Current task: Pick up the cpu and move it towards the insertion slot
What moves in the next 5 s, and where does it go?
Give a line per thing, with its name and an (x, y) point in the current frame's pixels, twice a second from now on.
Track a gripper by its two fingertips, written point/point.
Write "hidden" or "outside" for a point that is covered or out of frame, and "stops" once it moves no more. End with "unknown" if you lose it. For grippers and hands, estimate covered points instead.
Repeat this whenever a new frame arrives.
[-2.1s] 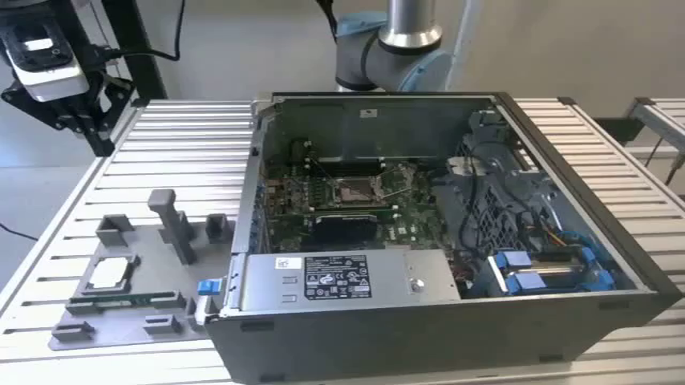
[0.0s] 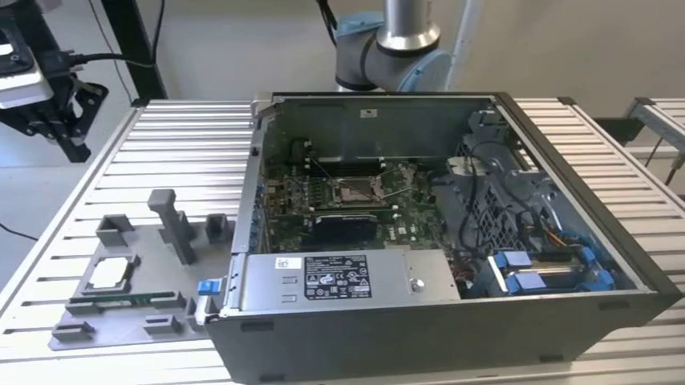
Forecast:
gripper: (81, 153)/(81, 153) (71, 161)/(71, 161) (65, 164)/(65, 164) (65, 164)/(65, 164) (100, 156)/(19, 157) (100, 156)/(19, 157) (100, 156)/(19, 157) (100, 156)/(19, 157) (101, 159)/(21, 160) (104, 165)/(25, 166) (107, 171)/(29, 172)

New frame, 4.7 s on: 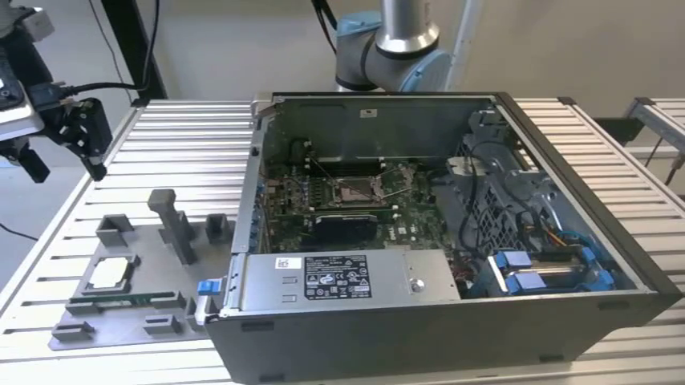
gripper: (105, 167)/(27, 169) (108, 173)/(31, 174) (110, 179)/(34, 180) (110, 185)/(34, 186) (110, 192)/(35, 193) (111, 199)/(37, 201) (114, 205)/(41, 207) (116, 210)/(44, 212) (117, 217)/(45, 220) (118, 225)/(47, 228) (120, 231)/(49, 234)

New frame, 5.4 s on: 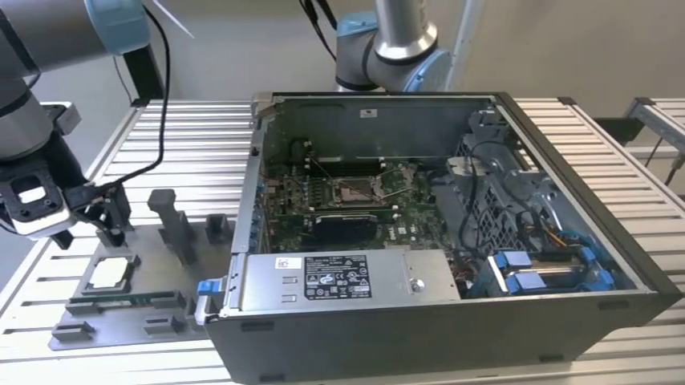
gripper: (121, 235)/(51, 238) (123, 240)/(54, 243) (124, 245)/(56, 248) (126, 250)/(58, 253) (127, 254)/(60, 257) (129, 257)/(62, 261) (130, 261)/(65, 264) (132, 264)/(67, 267) stops

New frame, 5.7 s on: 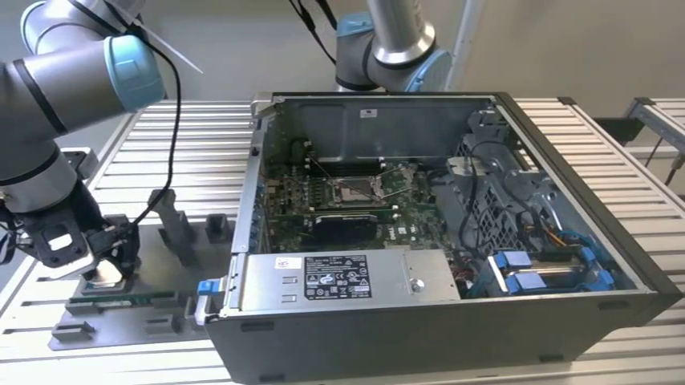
square silver CPU: (107, 273) (105, 271) (103, 269) (102, 268) (96, 260) (90, 252) (85, 246) (81, 241) (76, 235) (71, 229) (66, 222)
gripper: (105, 273)/(105, 273) (103, 270)/(103, 270) (102, 269)/(102, 269) (101, 267)/(101, 267) (96, 260)/(96, 260) (90, 252)/(90, 252) (86, 246)/(86, 246) (82, 240)/(82, 240) (78, 234)/(78, 234) (73, 227)/(73, 227) (69, 221)/(69, 221)

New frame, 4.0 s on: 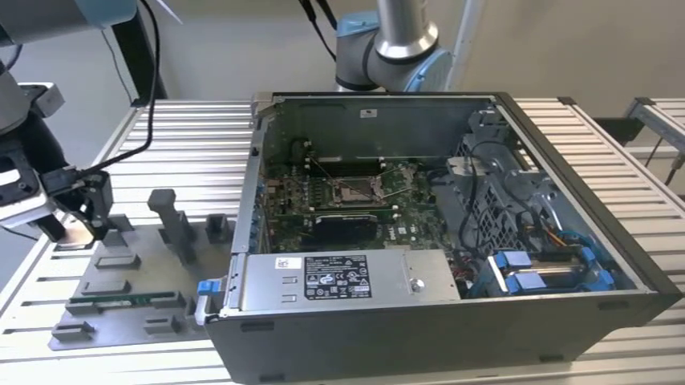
square silver CPU: (76, 235) (71, 229) (66, 222) (61, 217) (56, 211) (50, 204) (44, 197) (39, 190) (33, 183) (26, 176) (22, 172)
gripper: (78, 234)/(78, 234) (73, 227)/(73, 227) (69, 221)/(69, 221) (65, 215)/(65, 215) (61, 209)/(61, 209) (57, 203)/(57, 203) (52, 196)/(52, 196) (45, 187)/(45, 187) (41, 181)/(41, 181) (36, 174)/(36, 174) (34, 170)/(34, 170)

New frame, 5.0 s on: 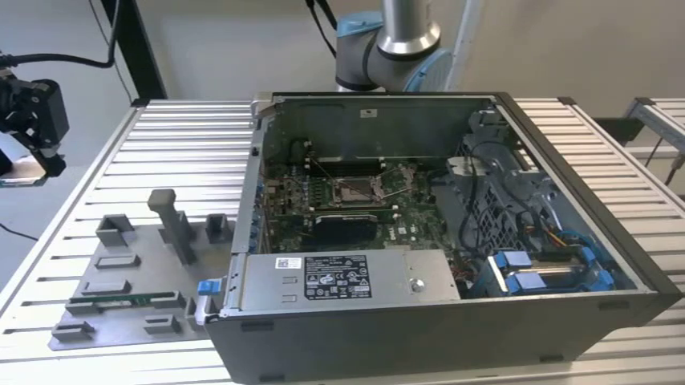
square silver CPU: (22, 172) (22, 172) (26, 172) (34, 172) (43, 171) (51, 171) (61, 171) (72, 171) (88, 170) (105, 170) (119, 169)
gripper: (34, 170)/(34, 170) (33, 170)/(33, 170) (34, 170)/(34, 170) (40, 170)/(40, 170) (50, 170)/(50, 170) (59, 170)/(59, 170) (68, 170)/(68, 170) (82, 170)/(82, 170) (98, 170)/(98, 170) (114, 169)/(114, 169) (129, 169)/(129, 169)

